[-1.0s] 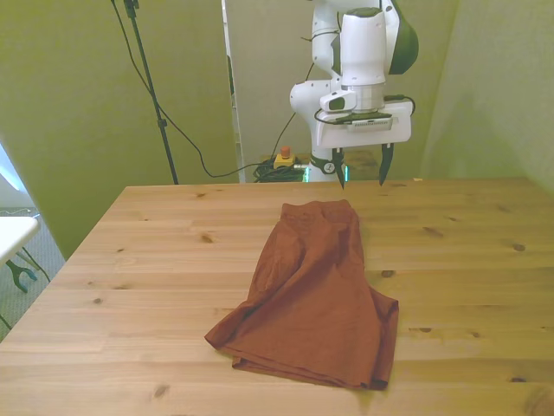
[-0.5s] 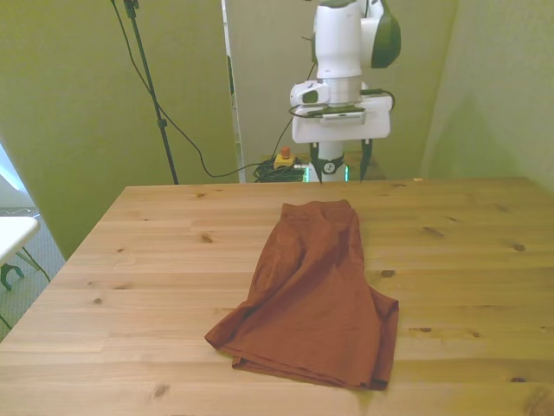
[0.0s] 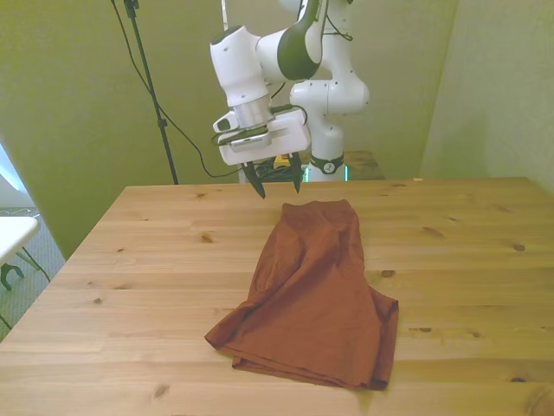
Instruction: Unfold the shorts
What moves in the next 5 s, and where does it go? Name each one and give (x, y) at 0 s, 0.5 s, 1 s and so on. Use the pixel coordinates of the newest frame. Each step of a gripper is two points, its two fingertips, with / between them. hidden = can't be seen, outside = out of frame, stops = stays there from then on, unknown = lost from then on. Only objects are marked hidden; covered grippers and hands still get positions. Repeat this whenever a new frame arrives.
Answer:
rust-brown shorts: (312, 302) (312, 302) (312, 302) (312, 301) (313, 299) (319, 298) (323, 296) (327, 294) stops
gripper: (264, 196)/(295, 190) (272, 211)/(300, 201) (284, 213)/(308, 202) (292, 212)/(303, 208) (306, 201)/(306, 201) (348, 183)/(348, 183) (397, 192)/(397, 192) (408, 203)/(418, 198) (329, 220)/(356, 216) (254, 247)/(287, 260) (243, 265)/(269, 287)

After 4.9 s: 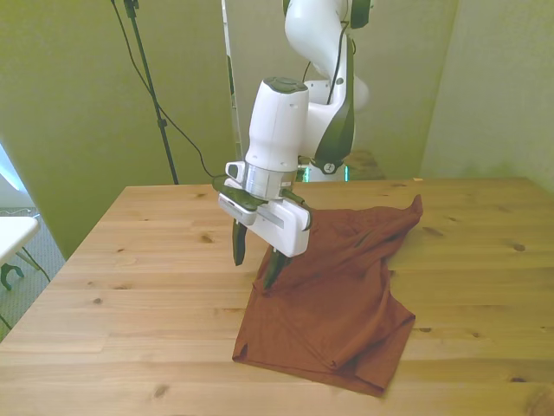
rust-brown shorts: (327, 294) (327, 294) (327, 294) (327, 295) (327, 295) (328, 295) (334, 296) (346, 297) (370, 302) (373, 305) (375, 308)
gripper: (242, 262)/(267, 283) (258, 271)/(286, 291) (261, 275)/(289, 293) (263, 278)/(279, 289) (268, 277)/(273, 281) (273, 269)/(273, 269) (368, 262)/(368, 262) (471, 285)/(471, 285) (531, 307)/(531, 307) (549, 305)/outside (456, 270)/(486, 274)

